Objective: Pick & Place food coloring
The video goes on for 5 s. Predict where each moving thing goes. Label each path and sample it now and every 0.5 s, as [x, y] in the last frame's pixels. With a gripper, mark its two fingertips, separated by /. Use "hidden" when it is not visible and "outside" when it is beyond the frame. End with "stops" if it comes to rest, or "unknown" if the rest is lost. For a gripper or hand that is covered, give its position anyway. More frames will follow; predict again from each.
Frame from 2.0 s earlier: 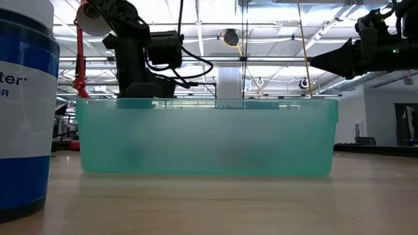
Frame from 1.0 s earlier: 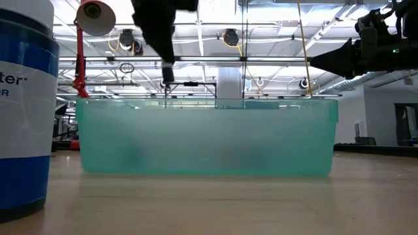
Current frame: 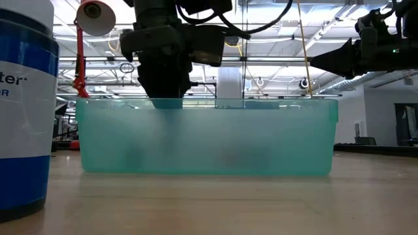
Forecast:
small dark food coloring bottle: [171, 138] [170, 138] [173, 141] [191, 159] stops
robot's left gripper: [182, 132]/[181, 131] [182, 128]/[181, 127] [184, 128]/[182, 126] [185, 98]/[184, 96] [174, 102]/[177, 102] [174, 131]/[178, 131] [173, 142]/[176, 143] [172, 142]/[175, 143] [171, 142]/[175, 143] [172, 142]/[174, 143] [169, 135]/[170, 136]

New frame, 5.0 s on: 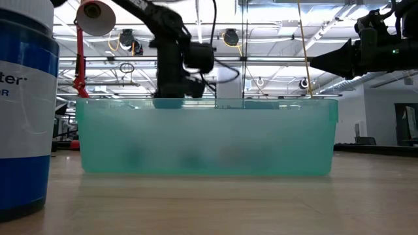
small dark food coloring bottle: hidden [155, 84] [149, 121] hidden hidden hidden hidden hidden hidden hidden hidden
robot's left gripper: [168, 132]/[168, 132] [163, 81]/[162, 80] [151, 113]/[150, 113] [150, 142]/[148, 142] [146, 139]/[142, 140] [164, 102]/[164, 101] [190, 106]/[193, 106] [189, 129]/[193, 130] [188, 143]/[192, 144] stops

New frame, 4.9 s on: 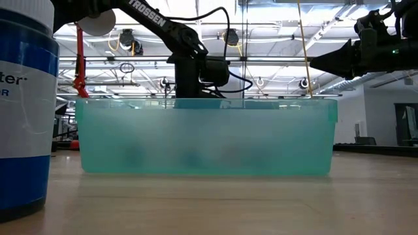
small red food coloring bottle: hidden hidden [184, 84] [178, 140] [180, 154] stops
robot's left gripper: [186, 143]/[189, 145] [186, 136]/[187, 136] [186, 84]/[185, 83] [183, 131]/[182, 132] [183, 144]/[178, 145] [187, 101]/[178, 97] [170, 44]/[166, 35] [125, 71]/[126, 65] [116, 81]/[115, 73] [103, 67]/[85, 52] [106, 73]/[96, 61]

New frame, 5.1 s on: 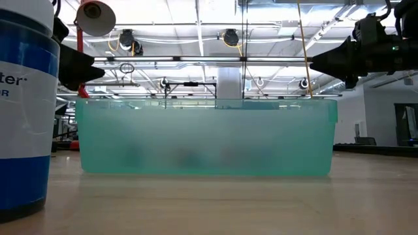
robot's left gripper: [107, 72]/[97, 60] [109, 66]/[103, 55] stops
robot's right gripper: [312, 66]/[312, 70] [318, 42]/[315, 48] [385, 5]/[380, 22] outside outside outside outside outside outside outside outside

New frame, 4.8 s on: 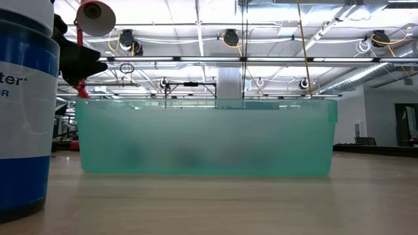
green food coloring bottle: hidden hidden hidden [344, 84] [284, 43] [262, 43] [282, 85] [282, 100] [283, 114] [283, 123] [283, 123]
robot's right gripper: outside outside outside [355, 57]/[357, 61] outside/[256, 5] [279, 28]/[280, 33] [282, 60]/[283, 63] [288, 90]/[288, 93] [284, 91]/[286, 97] [357, 7]/[364, 28] outside

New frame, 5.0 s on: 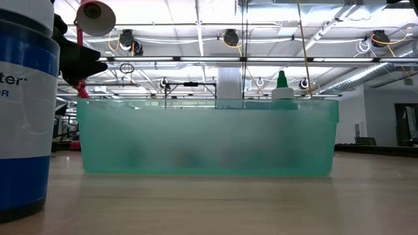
black food coloring bottle: hidden hidden hidden hidden [317, 18] [260, 18] [281, 69] [290, 107] [280, 119] [276, 120] [276, 120]
robot's right gripper: outside outside outside outside outside outside [288, 37]/[288, 46] [310, 78]/[307, 83] [306, 77]/[302, 86] outside/[299, 9] [346, 13]/[345, 17]

